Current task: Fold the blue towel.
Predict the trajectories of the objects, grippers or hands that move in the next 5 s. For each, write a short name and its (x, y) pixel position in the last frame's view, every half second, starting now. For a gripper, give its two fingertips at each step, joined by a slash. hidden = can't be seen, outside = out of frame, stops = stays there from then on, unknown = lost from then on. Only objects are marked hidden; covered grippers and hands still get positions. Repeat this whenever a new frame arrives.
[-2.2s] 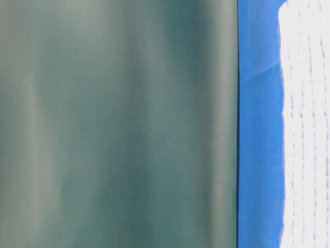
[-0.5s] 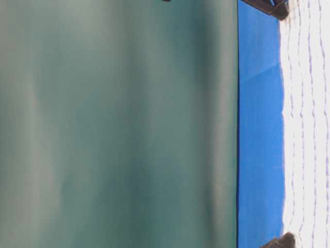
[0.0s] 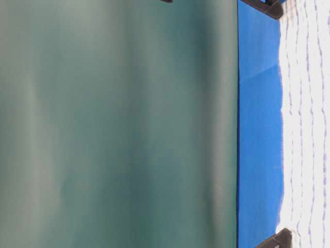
white towel with blue stripes: (306, 123) (302, 124) (297, 126) (302, 142) (313, 167) (323, 187) (329, 103) (329, 103) (329, 97) (328, 88) (325, 94)
left gripper: (290, 234)/(287, 230) (278, 241)/(275, 237) (260, 239)/(255, 235) outside outside outside outside outside outside outside outside
right gripper: (281, 15)/(277, 18) (268, 17)/(263, 20) (252, 18)/(247, 21) outside outside outside outside outside outside outside outside

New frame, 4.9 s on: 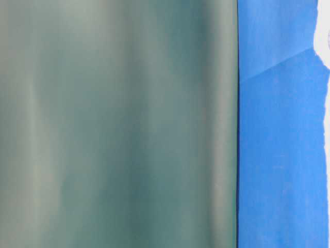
white towel with blue stripes: (325, 88) (323, 116) (295, 124) (288, 121) (279, 125) (273, 116) (273, 54) (269, 38) (296, 70) (294, 101) (290, 115)
left gripper: outside outside outside outside (252, 209)/(245, 202) (247, 130)/(239, 123) (232, 37)/(223, 32) (247, 8)/(239, 7) (293, 44)/(284, 39) (310, 83)/(300, 78) (325, 114)/(321, 107)
right gripper: outside outside outside (238, 9)/(234, 10) (215, 50)/(212, 52) (198, 86)/(195, 88) (189, 85)/(185, 88) (190, 70)/(187, 72) (214, 102)/(210, 105) (222, 122)/(218, 125) (231, 122)/(227, 126)

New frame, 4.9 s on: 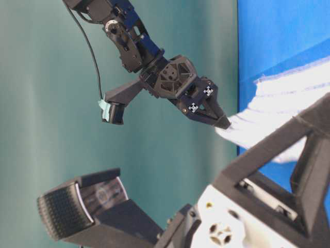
white towel with blue stripes: (289, 113) (296, 122) (296, 122) (296, 122) (296, 122) (296, 122) (295, 121) (293, 120) (292, 119) (293, 119) (301, 116)
left gripper: (329, 101)/(329, 95) (298, 163)/(283, 151) (262, 170)/(251, 162) (226, 177)/(219, 174) (241, 163)/(237, 161) (264, 151)/(259, 149) (265, 152)/(261, 150) (261, 152)/(258, 149) (256, 150)/(252, 147) (264, 150)/(259, 147) (300, 160)/(293, 156)
right gripper: (229, 125)/(226, 128) (233, 108)/(229, 112) (225, 89)/(221, 93) (217, 70)/(213, 73) (239, 81)/(235, 84) (266, 90)/(262, 93) (266, 89)/(262, 92) (262, 87)/(259, 90) (259, 88)/(256, 91) (266, 80)/(262, 84) (289, 59)/(284, 64)

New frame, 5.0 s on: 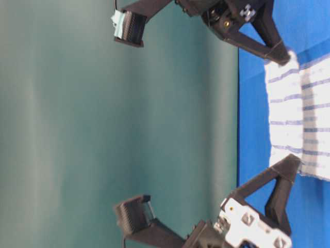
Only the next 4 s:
white towel with blue stripes: (300, 116) (311, 113) (316, 114) (316, 116) (316, 118) stops
left gripper: (299, 159)/(292, 155) (322, 173)/(313, 174) (329, 182)/(326, 183) (329, 188)/(329, 185) (302, 205)/(299, 199) (259, 226)/(251, 218) outside outside outside
right gripper: (288, 60)/(283, 64) (319, 48)/(313, 52) (329, 43)/(328, 46) (329, 44)/(329, 43) (297, 28)/(290, 37) (246, 5)/(228, 31) outside outside outside

